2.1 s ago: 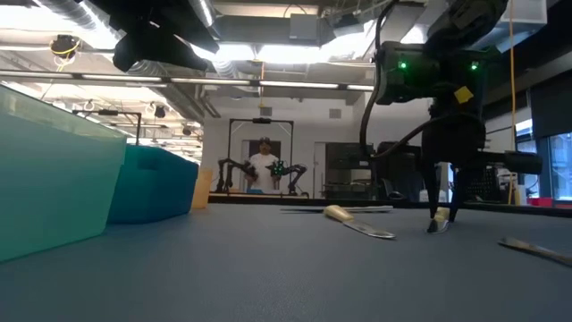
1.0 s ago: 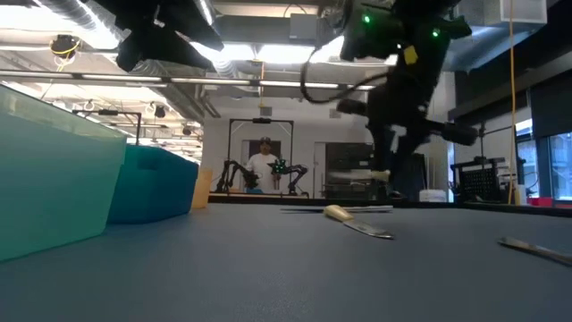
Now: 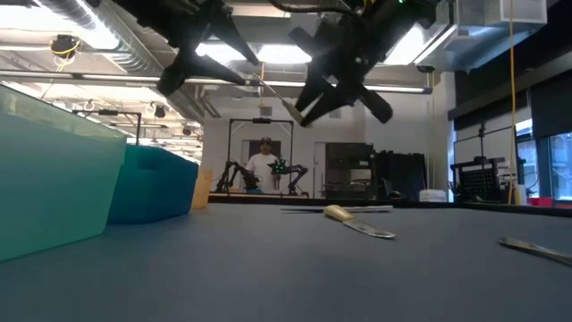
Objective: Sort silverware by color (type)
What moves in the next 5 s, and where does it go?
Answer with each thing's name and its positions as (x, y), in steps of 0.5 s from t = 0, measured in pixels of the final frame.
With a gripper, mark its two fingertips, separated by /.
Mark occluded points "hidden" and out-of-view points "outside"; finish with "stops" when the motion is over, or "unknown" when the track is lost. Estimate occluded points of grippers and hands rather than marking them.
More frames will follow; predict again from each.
cream-handled butter knife: (280, 99) (277, 95) (274, 90) (273, 78) (272, 63) (266, 49) (256, 37) (240, 32) (232, 49) (233, 49) (241, 74)
robot's left gripper: (247, 82)/(258, 64) (250, 91)/(262, 74) (276, 99)/(287, 81) (278, 98)/(288, 78) (277, 86)/(287, 62) (274, 78)/(286, 52) (273, 69)/(283, 43) (275, 64)/(281, 49) (276, 62)/(278, 58) (278, 61)/(280, 57) (277, 80)/(279, 77)
robot's right gripper: (302, 122)/(298, 118) (284, 103)/(281, 98) (283, 102)/(279, 97) (283, 101)/(279, 96) (280, 90)/(276, 84) (274, 80)/(271, 75) (267, 58)/(264, 52) (266, 57)/(263, 50) (266, 57)/(263, 51) (269, 62)/(260, 45) (288, 65)/(280, 46)

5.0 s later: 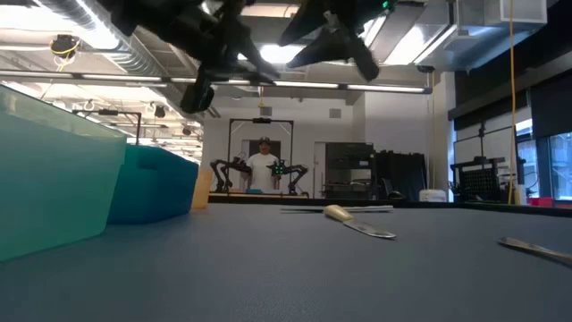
cream-handled butter knife: (241, 74) (232, 116) (190, 140) hidden hidden hidden hidden hidden hidden hidden hidden
robot's left gripper: (277, 80)/(279, 77) (263, 118)/(265, 115) (214, 139)/(216, 137) (170, 160)/(172, 160) (144, 186)/(147, 185) (143, 187)/(148, 186) (139, 187)/(152, 186) (137, 188)/(154, 186) (139, 185)/(156, 182) (176, 159)/(190, 151) (212, 134)/(224, 122)
robot's right gripper: (288, 65)/(280, 46) (314, 48)/(307, 33) (332, 90)/(322, 81) (330, 94)/(320, 89) (330, 94)/(320, 89) (330, 94)/(320, 89) (329, 93)/(319, 88) (329, 94)/(319, 88) (331, 96)/(321, 90) (342, 79)/(325, 78) (349, 79)/(330, 79)

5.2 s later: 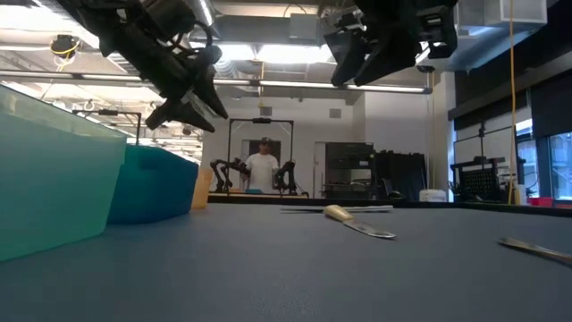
long gray knife: (340, 209) (340, 209) (340, 209) (340, 209) (340, 209) (340, 209) (340, 209) (340, 209) (340, 209) (344, 199) (345, 198)
robot's left gripper: (216, 131)/(227, 119) (228, 113)/(238, 98) (231, 95)/(240, 78) (229, 90)/(237, 71) stops
robot's right gripper: (354, 83)/(335, 83) (349, 97)/(333, 95) (344, 149)/(334, 146) (363, 184)/(355, 182) (375, 201)/(366, 198) (368, 203)/(360, 199) (370, 215)/(363, 211) (366, 214)/(366, 214) (367, 214)/(367, 214) (367, 199)/(367, 199) (362, 194)/(362, 193)

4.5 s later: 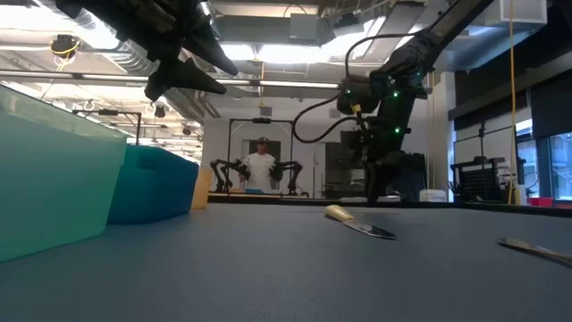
long gray knife: (344, 199) (345, 198) (312, 151) (279, 105) (247, 59) (196, 68) (161, 77) (151, 87) (141, 96) hidden hidden
robot's left gripper: (228, 91)/(238, 74) (228, 91)/(238, 74) (228, 91)/(238, 75) (224, 61)/(231, 41) outside outside stops
robot's right gripper: (367, 199)/(367, 199) (362, 194)/(362, 193) (353, 174)/(352, 173) (315, 129)/(314, 128) (274, 81)/(274, 81) (199, 63)/(199, 63) (158, 80)/(158, 80) (158, 122)/(159, 121) (159, 122)/(159, 121) stops

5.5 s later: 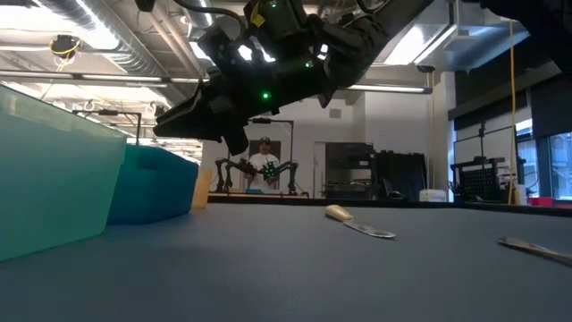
robot's left gripper: outside outside outside outside (281, 4)/outside (302, 50)/(322, 31) (310, 126)/(336, 112) (312, 164)/(336, 154) (322, 184)/(346, 176) (324, 204)/(348, 196) (326, 218)/(350, 211)
robot's right gripper: (160, 127)/(163, 120) (165, 122)/(167, 115) (259, 108)/(253, 104) (358, 87)/(352, 85) (415, 103)/(411, 100) (424, 115)/(419, 111) (432, 116)/(424, 115) (426, 113)/(419, 112) stops

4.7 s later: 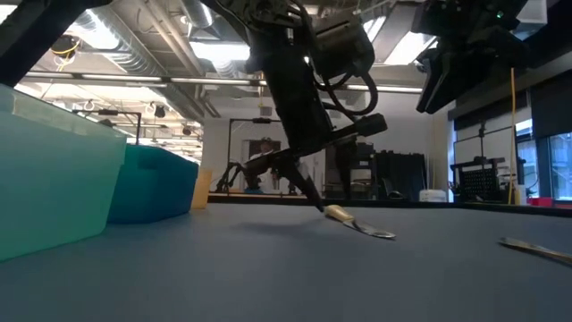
cream-handled butter knife: (356, 224) (356, 224) (338, 222) (324, 218) (323, 202) (311, 152) (271, 122) (212, 105) (178, 140) hidden hidden
robot's left gripper: (324, 208)/(349, 201) (326, 220)/(351, 213) (326, 221)/(343, 217) (328, 220)/(339, 217) (327, 198)/(337, 195) (321, 152)/(329, 149) (276, 107)/(283, 105) (211, 95)/(217, 95) (179, 139)/(185, 140) (164, 167)/(170, 169) (150, 176)/(157, 179)

